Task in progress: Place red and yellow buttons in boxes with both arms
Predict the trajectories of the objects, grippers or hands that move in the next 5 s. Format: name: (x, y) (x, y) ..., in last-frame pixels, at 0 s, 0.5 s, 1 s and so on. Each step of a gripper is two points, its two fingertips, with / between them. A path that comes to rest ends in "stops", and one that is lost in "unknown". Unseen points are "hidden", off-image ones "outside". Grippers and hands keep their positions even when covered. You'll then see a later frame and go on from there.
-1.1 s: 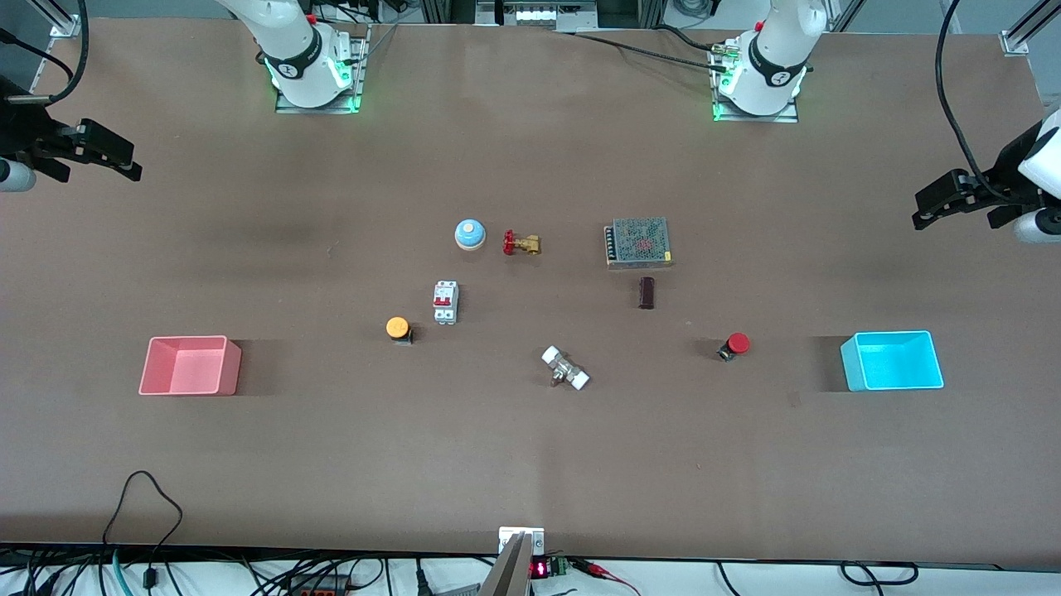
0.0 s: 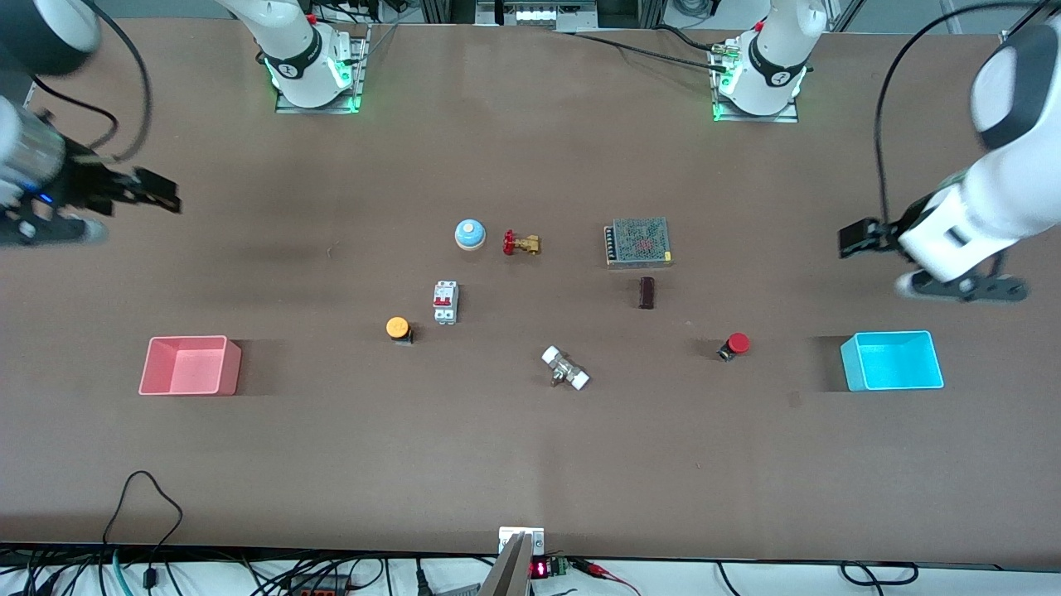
yellow push button: (400, 329) (400, 329) (400, 329) (400, 329) (400, 329) (400, 329) (400, 329) (400, 329) hidden (172, 344) (179, 356)
red push button: (734, 346) (734, 346) (734, 346) (734, 346) (734, 346) (755, 348) (816, 353) (870, 352) (901, 351) (898, 360) (895, 364)
robot's left gripper: (842, 253)/(903, 257) (777, 309)/(830, 312) (733, 342)/(779, 341) (716, 343)/(756, 341) (722, 342)/(744, 341) (738, 348)/(758, 346) (811, 348)/(832, 348) (875, 347)/(897, 349) (899, 346)/(920, 349) (893, 354)/(913, 357) (891, 358)/(916, 361)
robot's right gripper: (115, 211)/(177, 209) (230, 289)/(285, 278) (323, 315)/(372, 305) (362, 321)/(409, 316) (367, 328)/(412, 325) (372, 334)/(416, 332) (380, 336)/(414, 335) (384, 343)/(403, 342) (275, 352)/(297, 351) (168, 351)/(190, 349) (174, 365)/(196, 363)

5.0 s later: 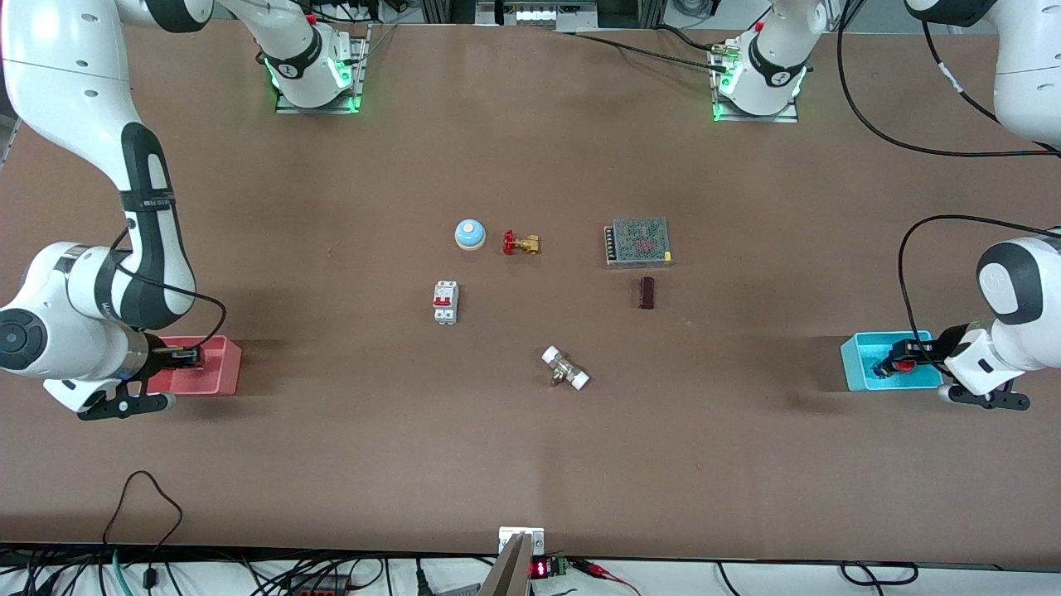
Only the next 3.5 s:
robot's left gripper: (891, 358)/(916, 361) (897, 369)/(937, 374) (874, 364)/(922, 367) (887, 313)/(950, 318) (910, 260)/(979, 265) (905, 249)/(973, 254) stops
robot's right gripper: (174, 365)/(196, 363) (177, 366)/(199, 364) (182, 368)/(203, 366) (172, 373)/(209, 370) (128, 362)/(182, 357) (91, 299)/(152, 294) (88, 240)/(152, 238) (64, 232)/(131, 233)

